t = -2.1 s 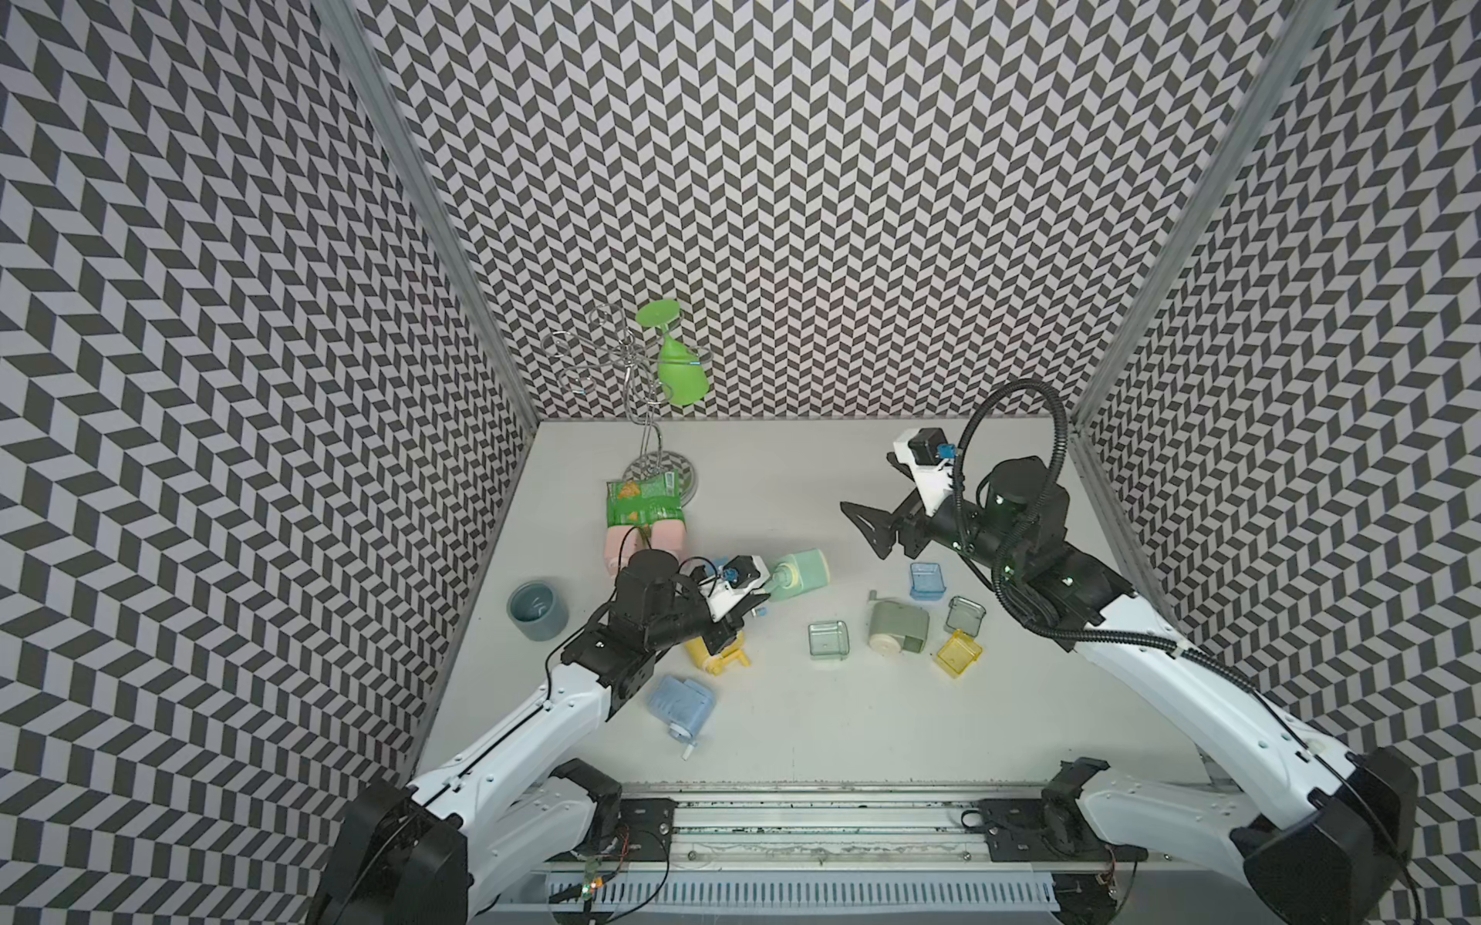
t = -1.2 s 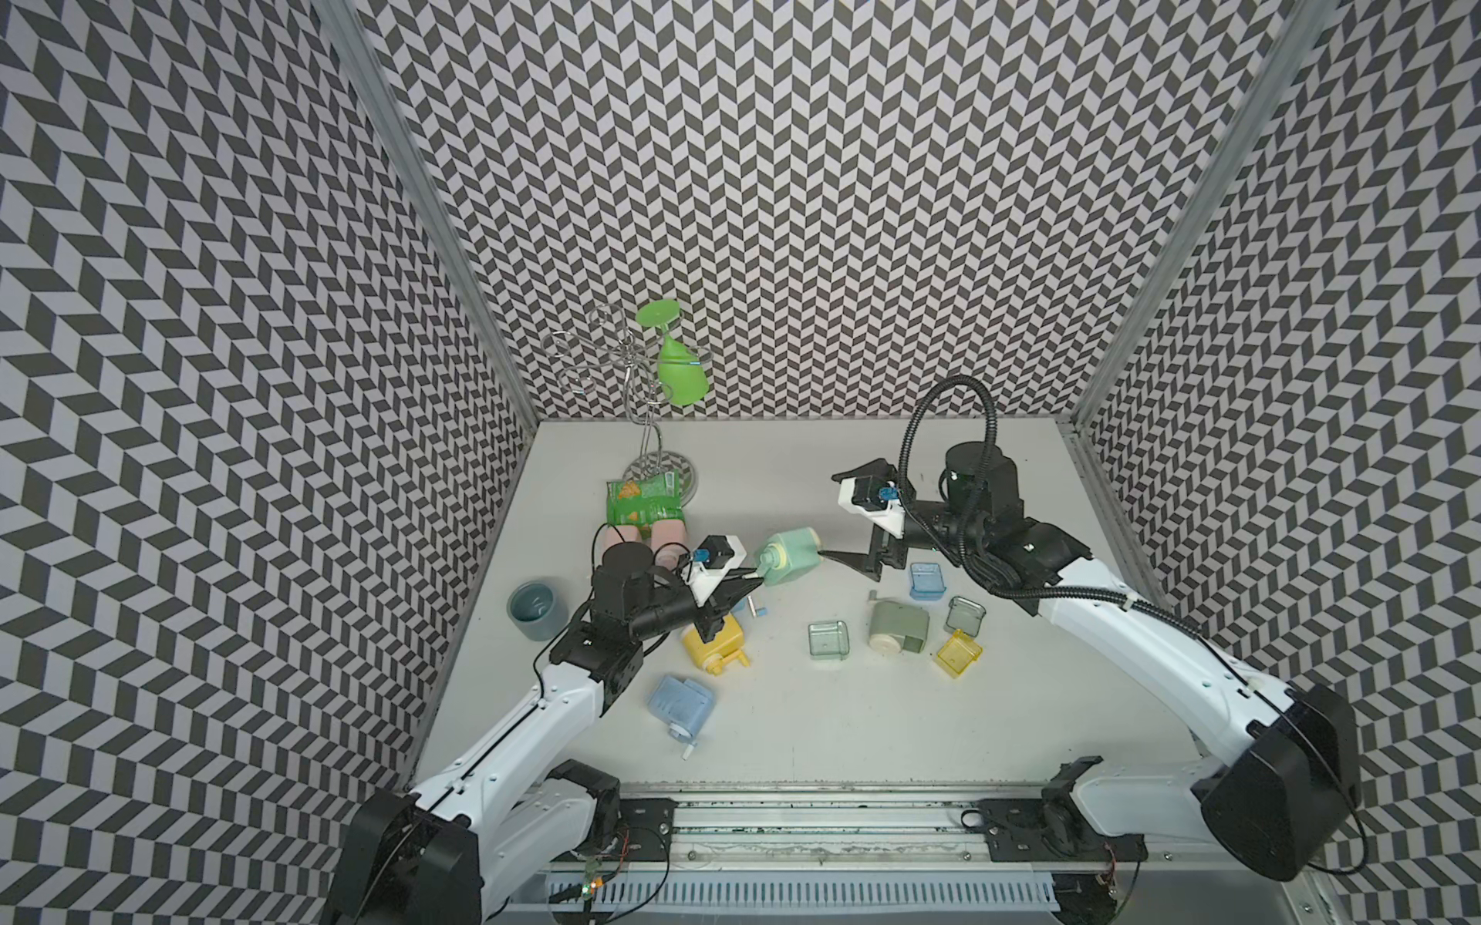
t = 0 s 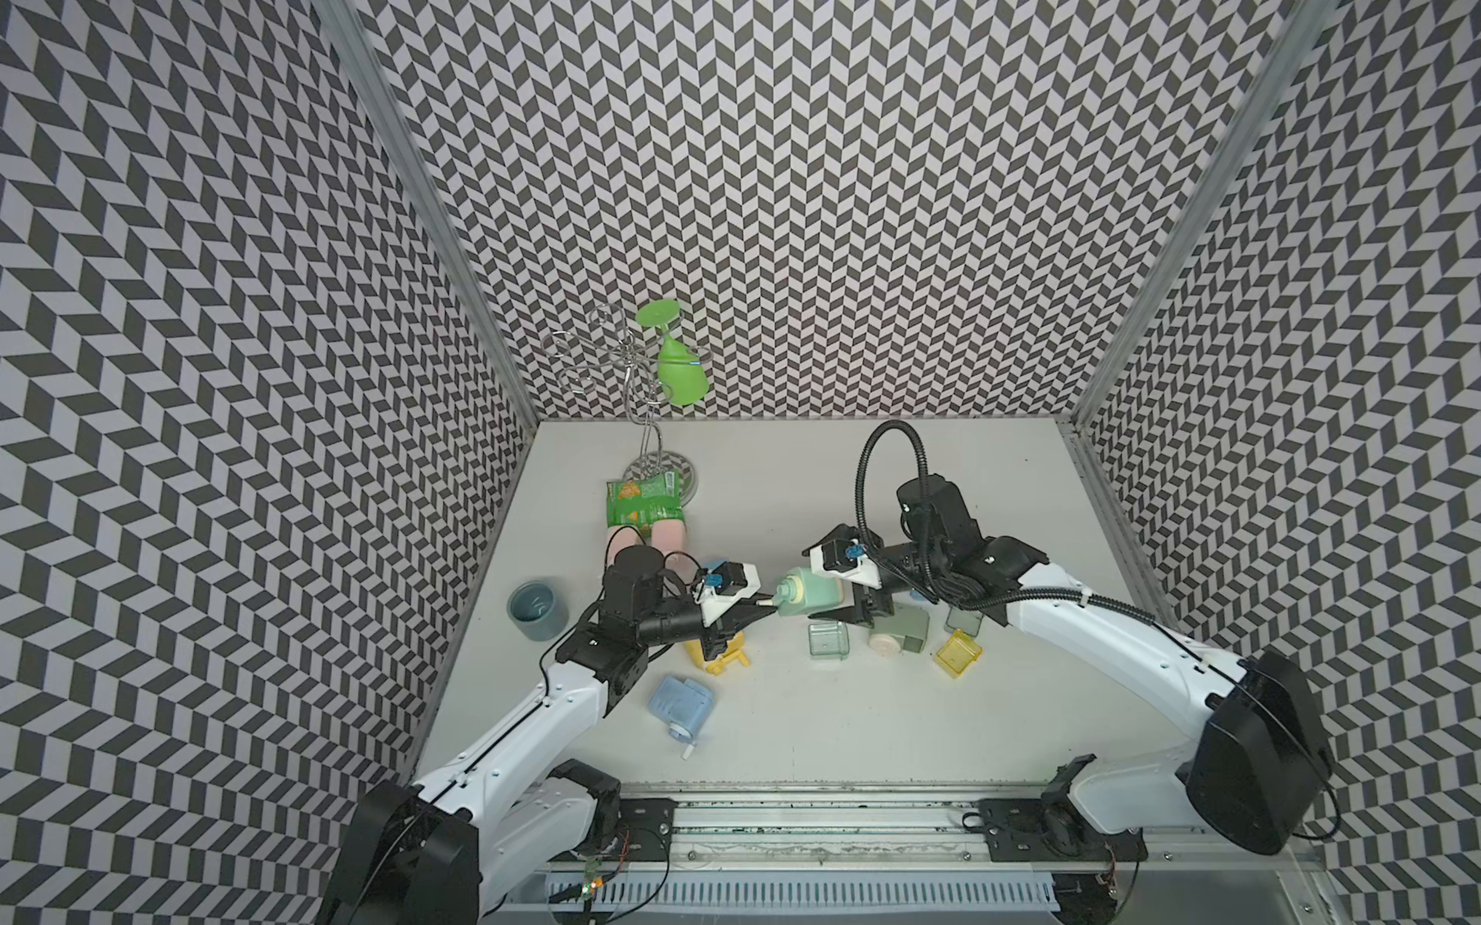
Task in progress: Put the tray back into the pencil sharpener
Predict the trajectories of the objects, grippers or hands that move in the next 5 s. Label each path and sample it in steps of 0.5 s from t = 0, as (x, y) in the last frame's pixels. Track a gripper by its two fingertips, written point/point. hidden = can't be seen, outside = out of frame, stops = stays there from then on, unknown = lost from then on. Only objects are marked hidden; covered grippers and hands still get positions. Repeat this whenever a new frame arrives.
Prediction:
mint green pencil sharpener: (808, 592) (810, 594) (812, 583) (785, 643) (777, 669) stops
left gripper: (778, 608)/(775, 594) (772, 607)/(760, 590) (735, 578)/(685, 543) (686, 556)/(620, 542) (677, 549)/(608, 542) (676, 548)/(606, 541) (680, 549)/(608, 541) (695, 556)/(630, 537) (738, 585)/(685, 539) (768, 657)/(740, 585) (776, 691)/(759, 619)
right gripper: (812, 615)/(805, 553) (812, 615)/(811, 569) (811, 604)/(815, 561) (787, 663)/(790, 620) (781, 691)/(781, 646) (781, 697)/(780, 655) (784, 704)/(782, 658) (786, 691)/(787, 643) (831, 567)/(842, 555) (842, 636)/(842, 615) (841, 653)/(841, 635)

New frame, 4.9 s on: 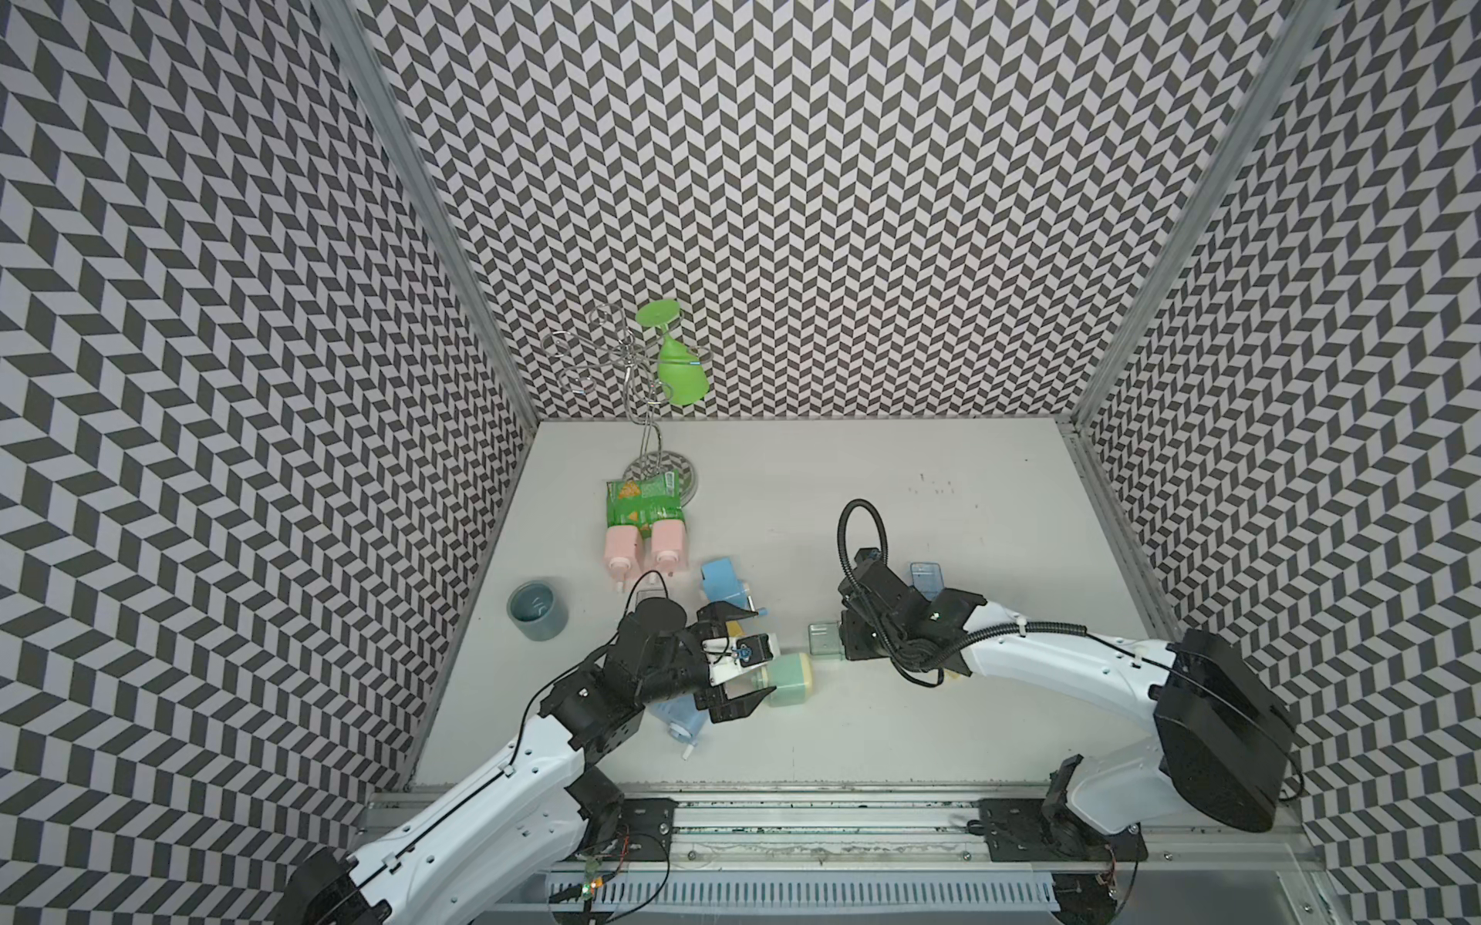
clear light green tray: (828, 641) (828, 641) (828, 641) (826, 641) (824, 643) (828, 650) (828, 664) (825, 673) stops
left gripper: (775, 689)/(757, 615) (780, 696)/(768, 634) (784, 703)/(778, 650) (787, 703)/(780, 657) stops
right gripper: (842, 652)/(842, 634) (835, 657)/(835, 638) (833, 657)/(833, 641) (831, 657)/(831, 641) (831, 659)/(831, 643) (840, 666)/(838, 650) (842, 680)/(840, 664) stops

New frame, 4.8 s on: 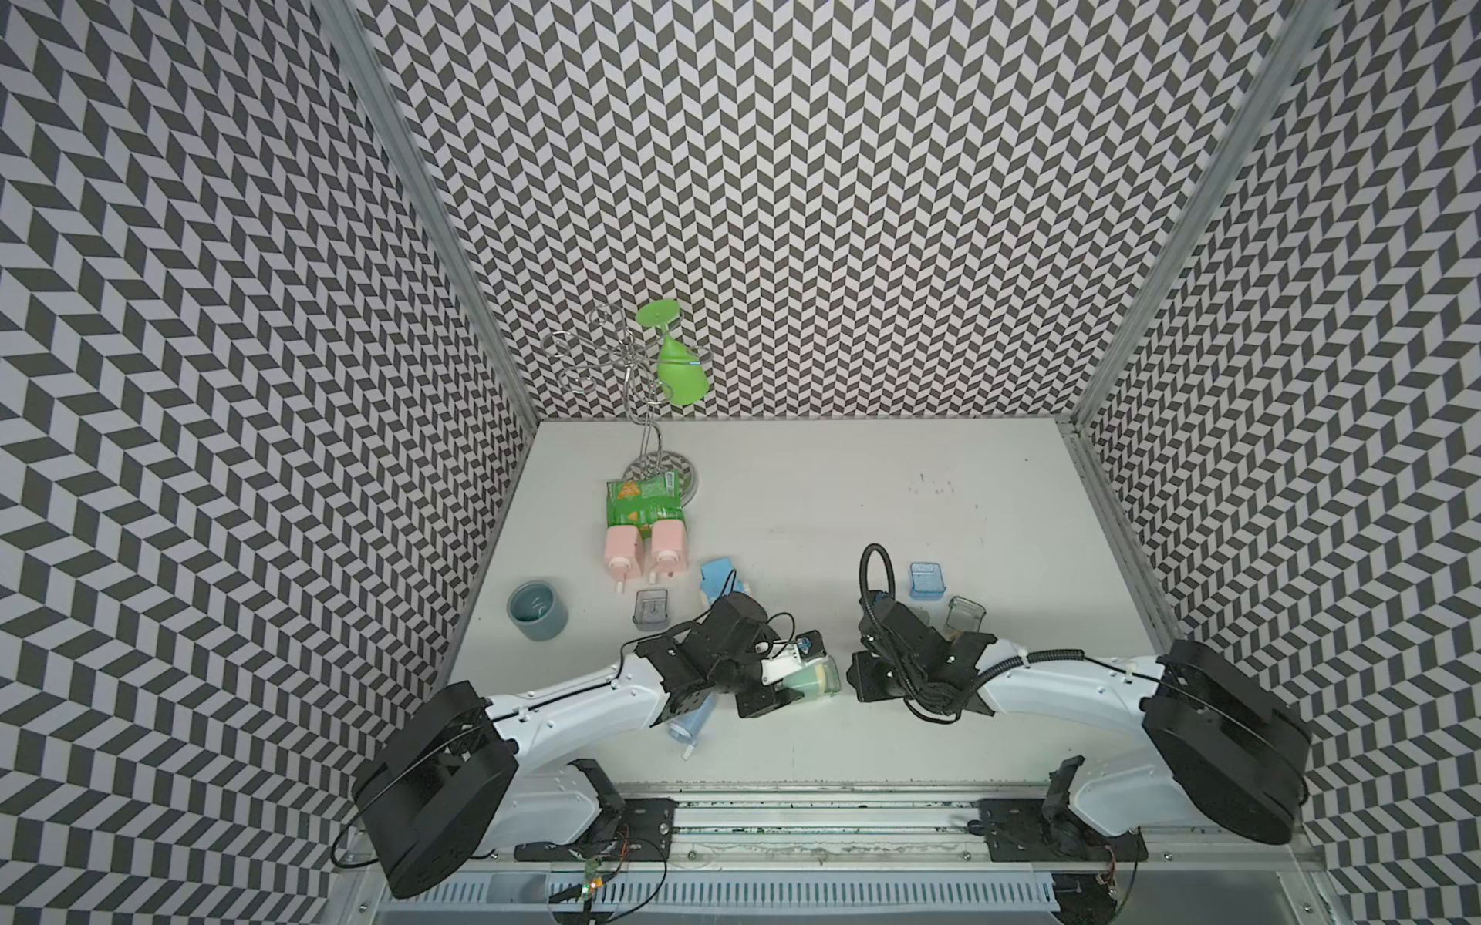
mint green pencil sharpener: (801, 680) (801, 680) (801, 680) (802, 679) (803, 672) (798, 614) hidden hidden hidden (720, 539) (720, 539)
clear light green tray: (822, 675) (812, 678) (812, 678) (813, 678) (814, 672) (808, 614) hidden hidden hidden hidden hidden
left gripper: (803, 696)/(791, 659) (803, 696)/(791, 659) (804, 698)/(793, 659) (807, 697)/(796, 659) (811, 690)/(800, 654) (809, 632)/(790, 598) (781, 551)/(756, 530) (751, 517)/(721, 512) (744, 532)/(707, 529) stops
right gripper: (852, 687)/(847, 673) (833, 689)/(831, 678) (839, 676)/(837, 665) (851, 666)/(848, 654) (867, 659)/(864, 647) (876, 647)/(871, 636) stops

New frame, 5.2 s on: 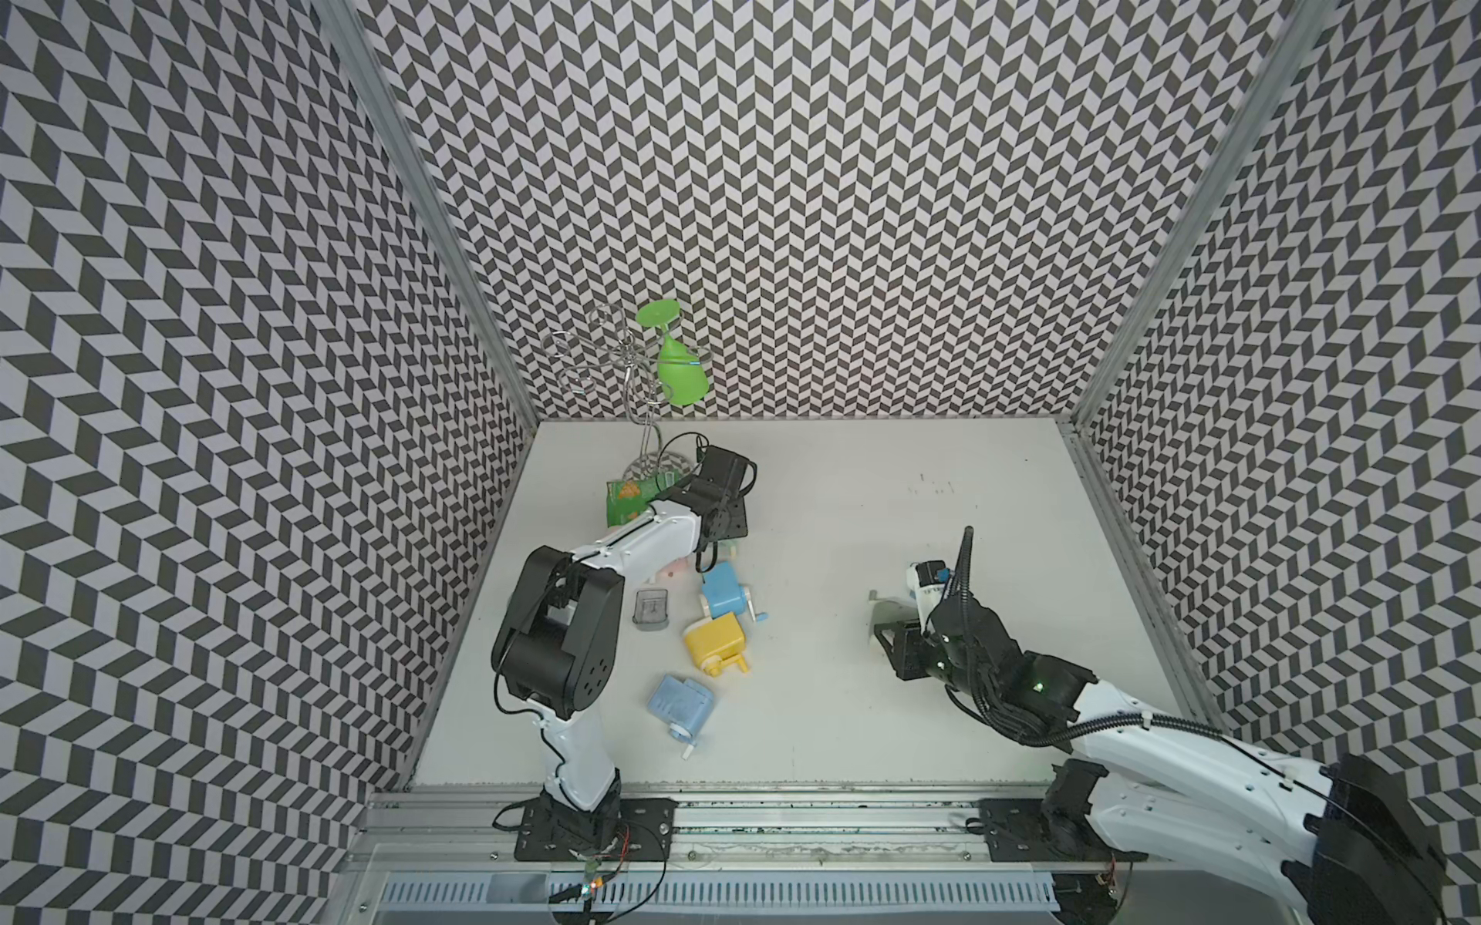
dark green pencil sharpener: (898, 624) (898, 624) (898, 624) (898, 624) (898, 624) (894, 622) (847, 628) (832, 629) stops
left gripper: (743, 536)/(701, 534) (743, 543)/(701, 539) (752, 527)/(706, 523) (748, 499)/(708, 482) (744, 497)/(695, 485) stops
right gripper: (882, 641)/(877, 629) (882, 641)/(877, 629) (877, 641)/(872, 629) (883, 635)/(881, 615) (899, 645)/(901, 604) (875, 645)/(875, 599) (827, 649)/(827, 605) (889, 605)/(893, 573) (955, 615)/(962, 592) (967, 622)/(974, 605) (966, 620)/(973, 605)

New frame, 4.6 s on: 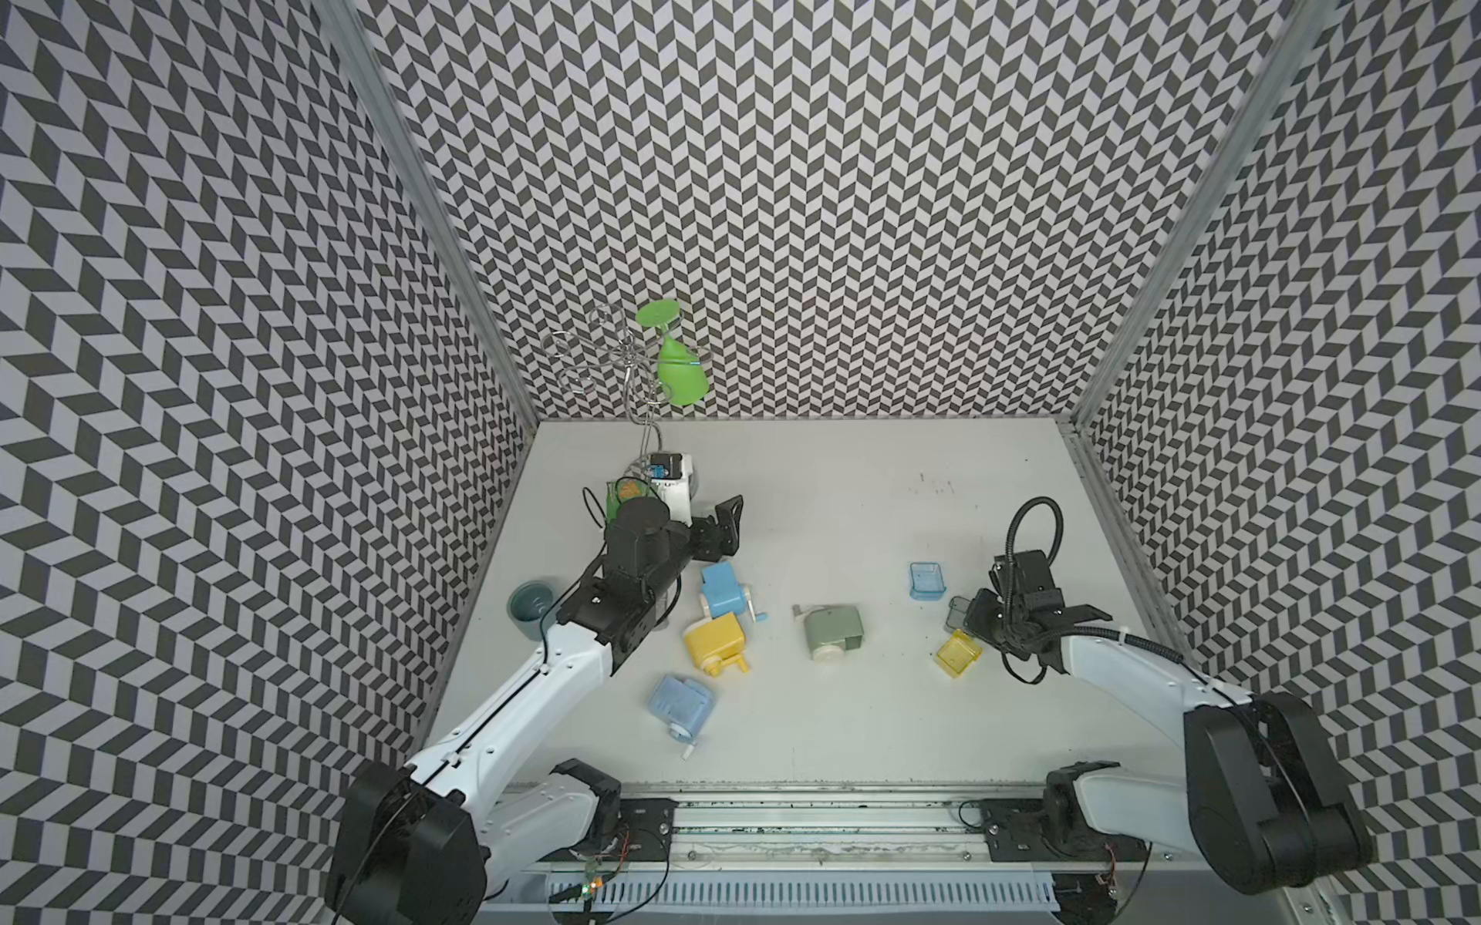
clear dark gray tray: (965, 615) (964, 611) (964, 599) (950, 589) (892, 684) (883, 693) (862, 691) stops
right gripper: (967, 622)/(974, 606) (966, 620)/(973, 605) (967, 610)/(974, 596) (957, 605)/(965, 591) (903, 694)/(908, 680) (890, 696)/(895, 682) (869, 692)/(874, 680) (867, 670)/(869, 656) (868, 652)/(865, 638) (860, 652)/(855, 638) (854, 644)/(849, 631)

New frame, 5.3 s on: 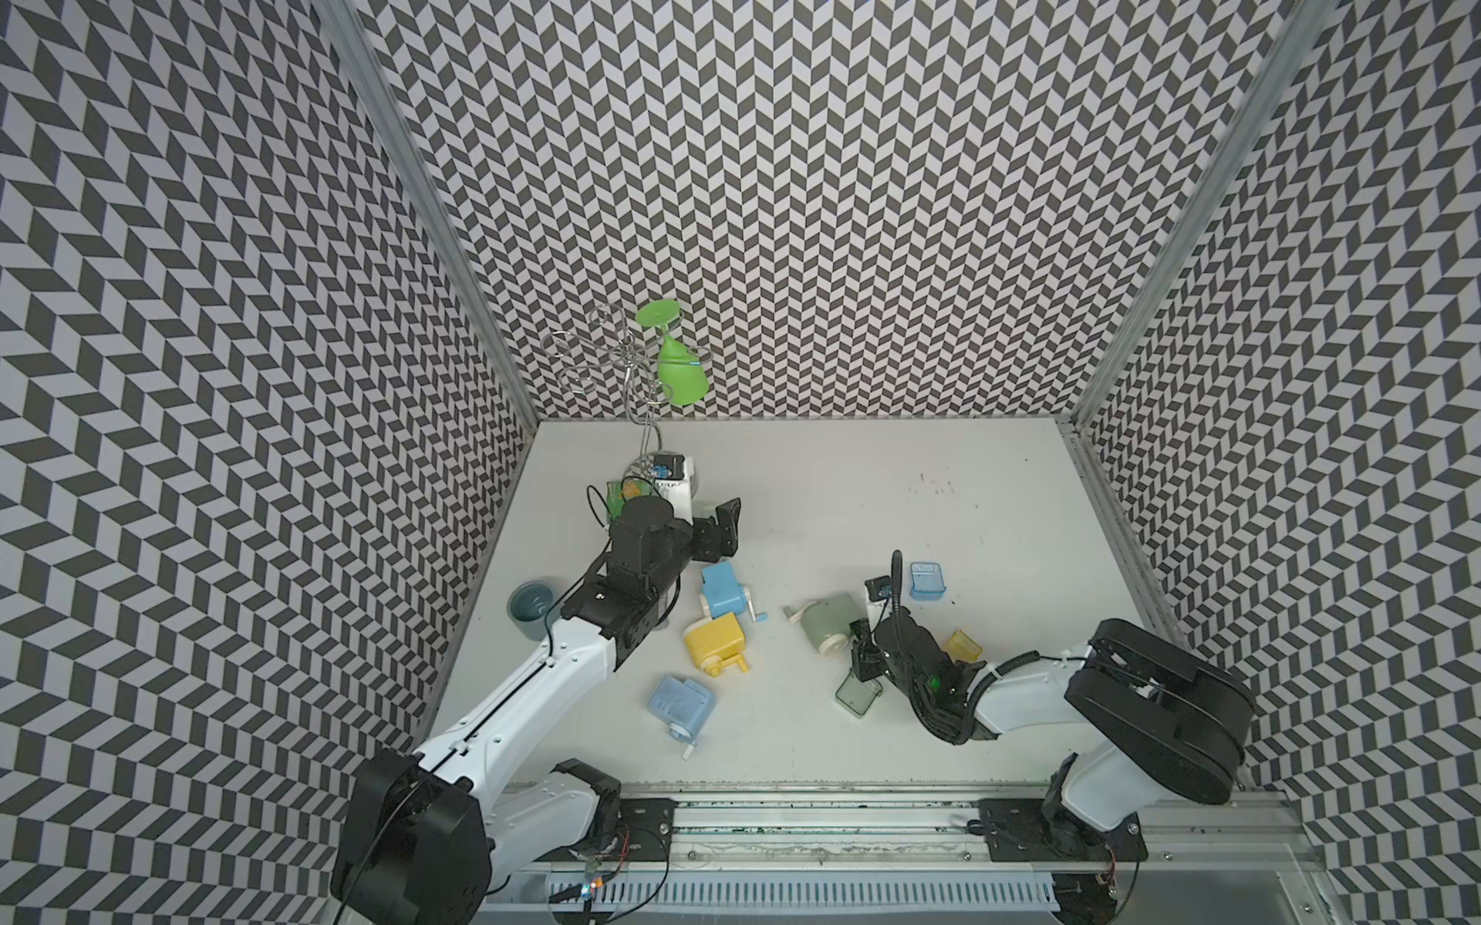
dark green pencil sharpener: (828, 620) (822, 610) (811, 622) (800, 634) (797, 644) (797, 654) (798, 664) (801, 675) (806, 687) (812, 691) (819, 690)
left gripper: (738, 499)/(687, 486) (764, 523)/(715, 499) (777, 585)/(752, 550) (791, 648)/(788, 600) (797, 676)/(803, 625) (800, 682)/(802, 633) (802, 687)/(801, 642) (806, 696)/(804, 652) (812, 708)/(810, 664) stops
right gripper: (854, 638)/(849, 624) (852, 627)/(847, 610) (843, 637)/(838, 620) (834, 648)/(830, 630) (837, 658)/(833, 640) (848, 667)/(843, 651) (859, 676)/(854, 662) (867, 683)/(862, 668) stops

